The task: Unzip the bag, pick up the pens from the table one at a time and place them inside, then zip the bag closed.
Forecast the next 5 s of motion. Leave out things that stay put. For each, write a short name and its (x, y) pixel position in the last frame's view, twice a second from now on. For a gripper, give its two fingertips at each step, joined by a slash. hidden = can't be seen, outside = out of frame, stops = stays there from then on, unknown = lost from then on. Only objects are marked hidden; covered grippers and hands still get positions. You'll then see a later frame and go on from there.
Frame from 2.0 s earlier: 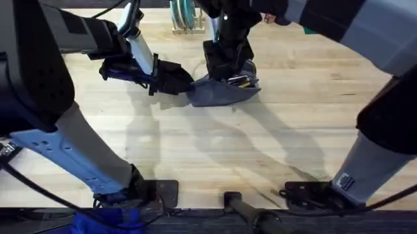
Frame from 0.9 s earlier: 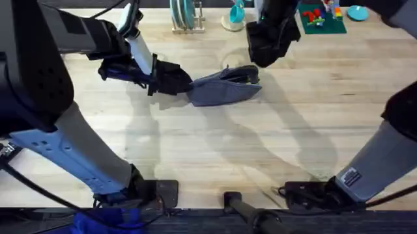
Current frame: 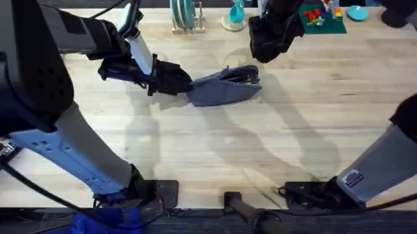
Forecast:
robot's right gripper: (265, 59)/(265, 59) (253, 54)/(284, 50) (252, 50)/(288, 39) (242, 53)/(267, 22) (240, 66)/(242, 26) (234, 76)/(228, 41) (231, 83)/(223, 51) (230, 84)/(223, 54) (226, 86)/(220, 60) (223, 85)/(218, 62) (224, 82)/(220, 60)

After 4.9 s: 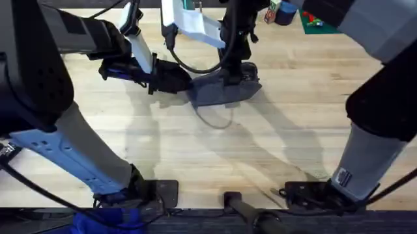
robot's right gripper: (225, 82)/(221, 60) (222, 75)/(221, 66) (221, 72)/(221, 71) (221, 67)/(221, 67) (226, 69)/(226, 69) (230, 69)/(230, 69) (244, 74)/(244, 74) (254, 70)/(254, 70) (262, 76)/(262, 76) (269, 75)/(269, 75) (273, 79)/(273, 79)

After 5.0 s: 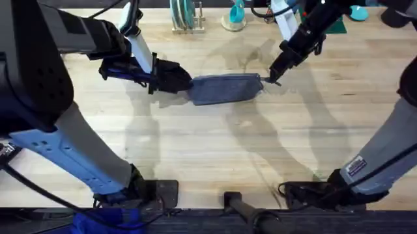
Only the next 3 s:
robot's left gripper: (192, 81)/(192, 81) (192, 81)/(192, 81) (192, 81)/(192, 81) (192, 81)/(192, 81) (191, 72)/(193, 92) (186, 77)/(193, 86) (172, 73)/(185, 80)
robot's right gripper: (273, 79)/(273, 79) (288, 84)/(288, 84) (291, 78)/(292, 78) (279, 79)/(297, 65) (273, 81)/(290, 63) (268, 63)/(287, 41) (270, 56)/(292, 34)

